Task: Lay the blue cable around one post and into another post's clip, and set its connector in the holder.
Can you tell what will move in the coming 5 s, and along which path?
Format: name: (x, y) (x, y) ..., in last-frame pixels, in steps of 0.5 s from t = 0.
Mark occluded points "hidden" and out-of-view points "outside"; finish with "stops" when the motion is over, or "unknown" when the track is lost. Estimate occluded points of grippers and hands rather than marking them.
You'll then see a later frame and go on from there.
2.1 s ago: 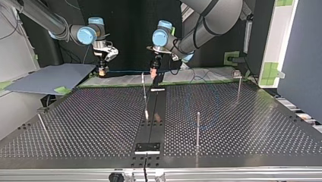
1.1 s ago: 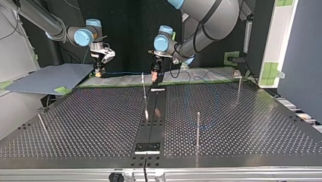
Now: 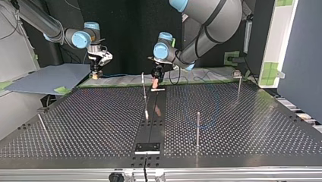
robot's left gripper: (155, 81) (156, 75) (152, 67) (147, 68) (146, 67) (146, 67) (147, 65) (142, 52) (153, 52) (163, 65) (179, 78)

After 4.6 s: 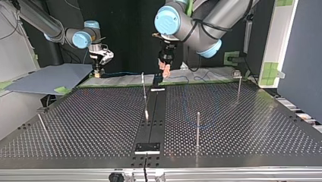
robot's left gripper: (165, 67) (185, 81) (215, 94) (218, 98) (210, 99) (217, 107) (216, 113) (213, 120) (214, 133) (211, 129) (211, 126)
robot's right gripper: (100, 73) (100, 73) (100, 73) (100, 73) (100, 73) (101, 73) (101, 73) (101, 73) (100, 73) (98, 72) (90, 76)

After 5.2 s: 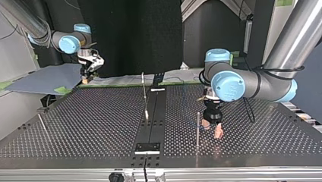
blue cable: (183, 94) (179, 95) (172, 96) (166, 96) (167, 96) (169, 96) stops
robot's left gripper: (212, 126) (211, 123) (213, 124) (212, 124) (211, 124) (212, 124) (213, 124) (212, 124) (206, 122) stops
robot's right gripper: (88, 80) (79, 91) (63, 94) (33, 99) (29, 94) (38, 99) (47, 100) (50, 100) (45, 103) (43, 101) (42, 103)

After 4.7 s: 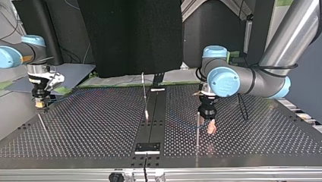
robot's right gripper: (43, 102) (40, 103) (39, 107) (38, 105) (40, 106) (39, 107) (41, 107) (42, 108) stops

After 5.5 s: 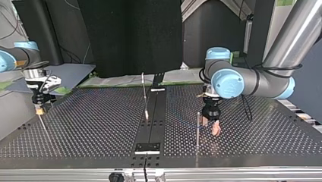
robot's left gripper: (210, 123) (210, 123) (209, 123) (216, 123) (211, 120) (210, 115) (209, 107) (210, 104) (205, 101) (206, 100) (212, 102)

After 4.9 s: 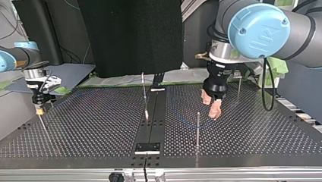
robot's left gripper: (211, 101) (213, 103) (215, 101) (217, 101) (216, 101) (214, 100) (213, 100) (205, 94) (187, 78) (177, 60) (173, 39)

